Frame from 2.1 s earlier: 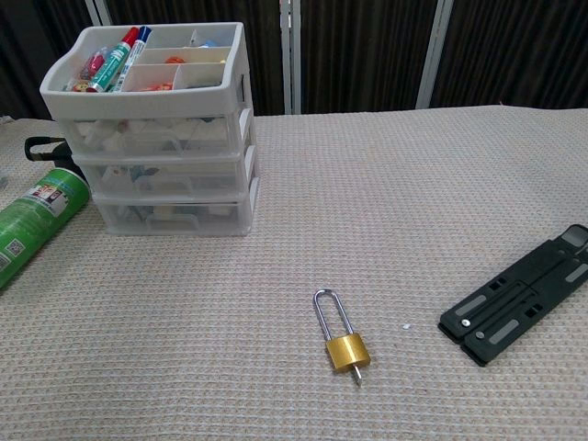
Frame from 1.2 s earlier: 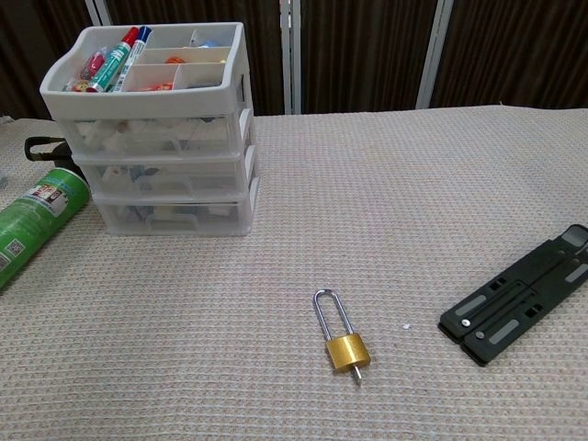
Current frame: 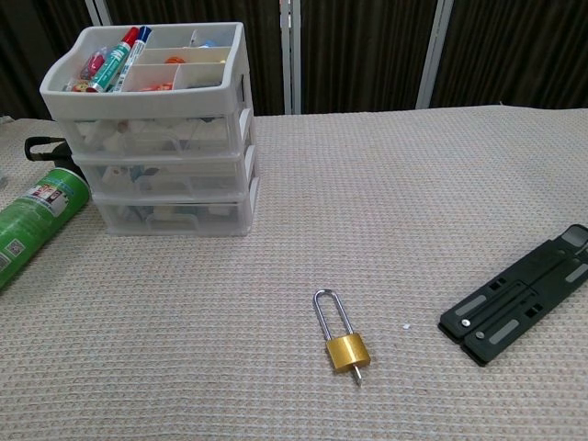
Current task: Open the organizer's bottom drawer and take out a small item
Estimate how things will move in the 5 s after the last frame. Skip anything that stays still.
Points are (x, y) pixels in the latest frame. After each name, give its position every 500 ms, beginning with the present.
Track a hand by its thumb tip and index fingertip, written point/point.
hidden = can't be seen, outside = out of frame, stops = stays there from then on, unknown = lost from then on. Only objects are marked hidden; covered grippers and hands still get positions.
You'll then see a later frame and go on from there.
left robot hand: outside (34, 215)/(64, 182) (94, 226)/(98, 206) (133, 231)/(132, 219) (163, 238)/(159, 225) (166, 247)/(160, 228) (182, 242)/(176, 223) (190, 241)/(184, 225) (194, 237)/(190, 223) (191, 244)/(191, 229) (180, 249)/(183, 230)

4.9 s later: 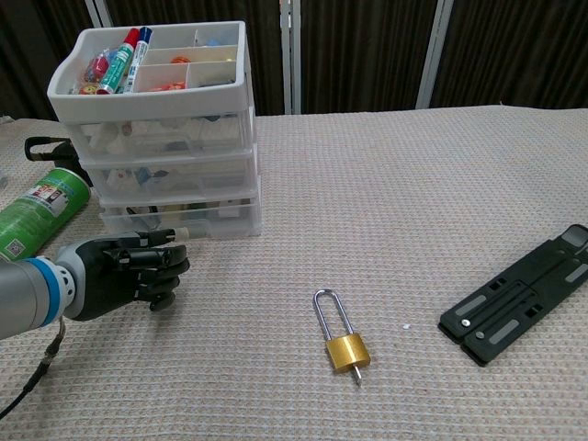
clear plastic drawer: (182, 209) (182, 209) (182, 209) (182, 209) (181, 226) (175, 259) stops
small green pencil sharpener: (196, 212) (196, 212) (196, 212) (196, 212) (196, 225) (188, 262) stops
left robot hand: (185, 250)/(187, 233) (151, 241)/(157, 209) (119, 243)/(131, 198) (128, 251)/(141, 212) (126, 250)/(153, 243) (111, 268)/(136, 272) (107, 271)/(141, 260) (96, 264)/(129, 212) (105, 246)/(141, 205) (134, 252)/(181, 218) (151, 264)/(198, 235)

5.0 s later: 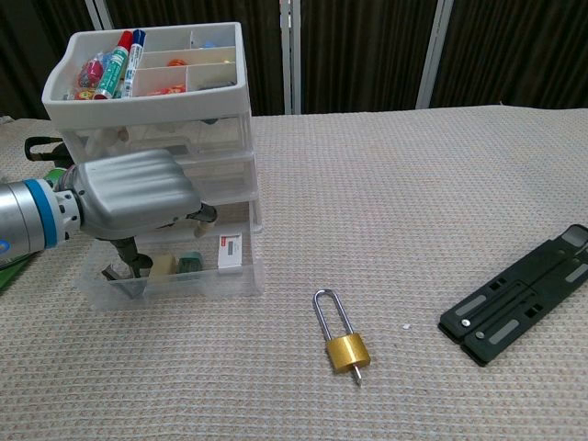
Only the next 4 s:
small green pencil sharpener: (189, 266) (190, 266) (192, 266) (186, 265) (183, 258) (157, 236) (82, 260) (78, 355) (87, 395)
left robot hand: (151, 264)/(198, 235) (160, 268)/(203, 244) (175, 271)/(208, 253) (173, 271)/(199, 259) (170, 265)/(194, 253) (142, 244)/(170, 227) (63, 270)/(94, 252) (19, 316)/(76, 282) (3, 241)/(61, 199)

